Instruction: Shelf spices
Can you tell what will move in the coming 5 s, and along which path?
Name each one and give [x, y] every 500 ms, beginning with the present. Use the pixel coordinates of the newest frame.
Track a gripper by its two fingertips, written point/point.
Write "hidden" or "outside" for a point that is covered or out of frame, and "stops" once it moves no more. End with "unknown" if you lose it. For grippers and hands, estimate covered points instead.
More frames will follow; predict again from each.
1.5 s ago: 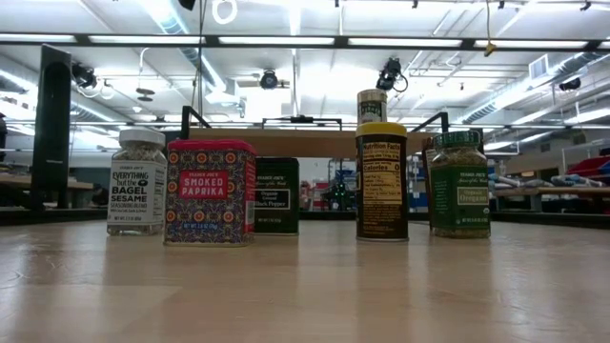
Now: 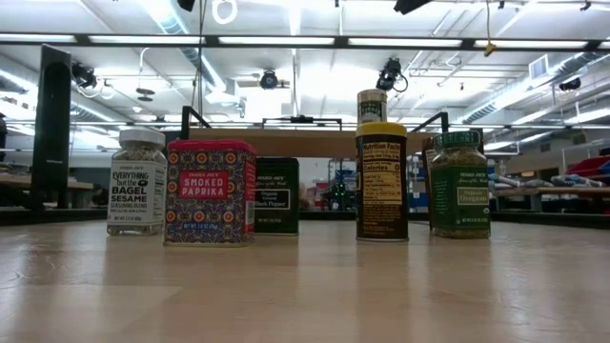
furikake seasoning jar: [372, 116] [372, 116] [372, 116] [372, 116] [372, 116] [372, 116] [372, 116] [370, 116] [367, 97] [372, 45] [374, 18]
robot's right gripper: [394, 10]/[400, 13] [389, 8]/[394, 13] [365, 54]/[370, 58] [368, 75]/[376, 81] [368, 75]/[377, 84] [367, 86]/[375, 95] [361, 109]/[369, 118] [362, 114]/[367, 120] [355, 99]/[359, 107] [365, 23]/[365, 41] outside/[370, 15]

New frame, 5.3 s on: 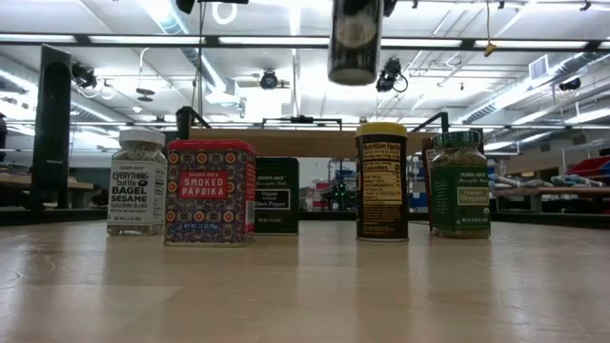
furikake seasoning jar: [356, 31] [333, 93] [320, 123] [323, 139] [326, 164] [326, 179] stops
robot's left gripper: [249, 1]/[249, 1] [249, 1]/[250, 0] [249, 1]/[250, 1] [249, 3]/[249, 3] [249, 3]/[249, 3] [249, 3]/[249, 3] [249, 4]/[249, 3] [249, 3]/[249, 2] outside [251, 44]/[251, 38] [261, 112]/[247, 109]
robot's right gripper: [345, 19]/[343, 39] [322, 87]/[322, 96] [307, 117]/[316, 123] [310, 131]/[321, 138] [303, 154]/[319, 160] [310, 172]/[326, 176] [301, 139]/[319, 152] [272, 75]/[279, 95] [265, 69]/[268, 87] outside/[282, 3] outside

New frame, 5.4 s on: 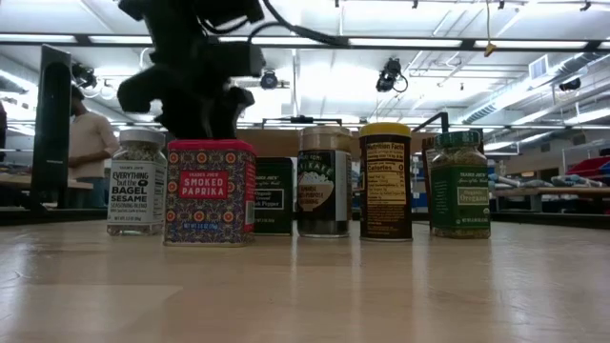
red smoked paprika tin: [210, 192] [210, 192] [221, 189] [260, 215] [260, 215] [260, 215] [260, 215] [260, 215] [260, 215] [259, 216] [252, 216]
green black pepper tin: [266, 196] [266, 196] [266, 196] [266, 196] [266, 196] [267, 196] [269, 196] [271, 196] [271, 196] [267, 196] [250, 195]
bagel sesame seasoning jar: [137, 183] [137, 183] [137, 183] [124, 183] stops
robot's left gripper: [234, 165]/[215, 170] [248, 196]/[229, 207] [250, 202]/[235, 214] [238, 223]/[221, 234] [244, 224]/[232, 231] [245, 225]/[239, 229] [233, 215]/[229, 217] [232, 185]/[225, 186] [280, 171]/[276, 173] [302, 176]/[299, 178] [259, 197]/[250, 199]

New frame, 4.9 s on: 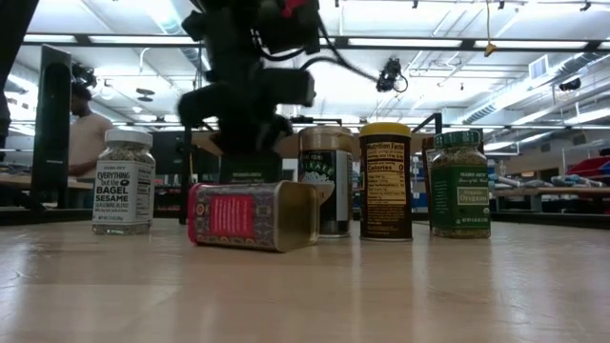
green black pepper tin: [251, 195] [249, 195] [250, 195] [258, 194] [266, 194] [275, 195] stops
robot's left gripper: [268, 192]/[260, 194] [279, 189]/[275, 193] [273, 200]/[266, 208] [277, 208]/[275, 214] [275, 214]/[272, 219] [271, 213]/[270, 214] [256, 206]/[255, 206] [257, 197]/[250, 202] [277, 189]/[268, 193] [269, 193]/[273, 192] [251, 195]/[263, 196]

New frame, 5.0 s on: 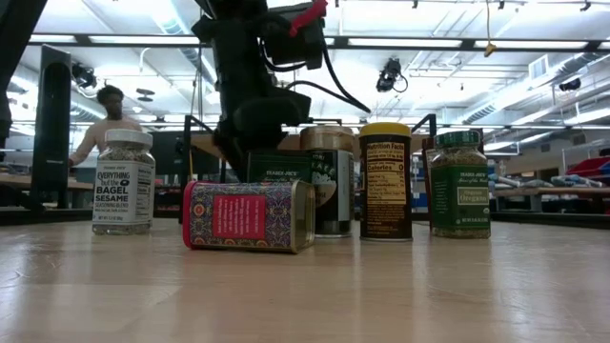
small glass spice jar: hidden hidden hidden hidden hidden hidden [270, 91] [246, 51] [235, 67] [237, 97] [240, 117]
robot's left gripper: [251, 195]/[263, 196] [249, 200]/[269, 201] [241, 194]/[249, 200] [241, 205]/[224, 215] [248, 224]/[232, 234] [249, 225]/[240, 232] [261, 152]/[261, 153] [250, 20]/[256, 12] [240, 74]/[249, 69] [239, 103]/[250, 99] [242, 124]/[254, 122]

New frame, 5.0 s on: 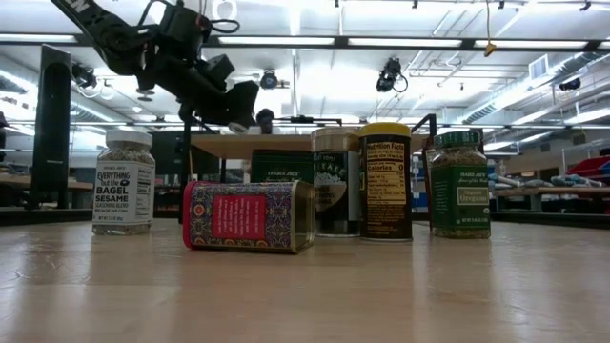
robot's left gripper: [242, 124]/[254, 122] [237, 128]/[254, 126] [240, 122]/[256, 120] [236, 105]/[251, 102] [244, 89]/[254, 86] [237, 87]/[237, 87] [215, 86]/[215, 86] [215, 89]/[216, 89] [218, 89]/[218, 89] [221, 89]/[221, 89] [241, 80]/[241, 80]
robot's right gripper: outside outside outside outside outside outside [256, 67]/[256, 67] [257, 87]/[257, 87] [258, 108]/[258, 108] [258, 109]/[258, 109] [259, 52]/[259, 52]

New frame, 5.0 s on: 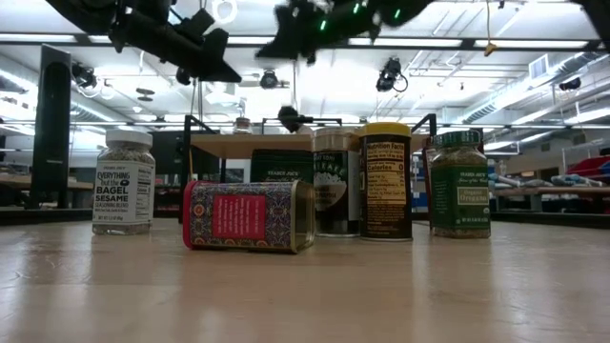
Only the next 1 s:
robot's left gripper: [241, 80]/[241, 80] [249, 101]/[249, 101] [248, 122]/[248, 122]
robot's right gripper: [259, 52]/[259, 52] outside outside

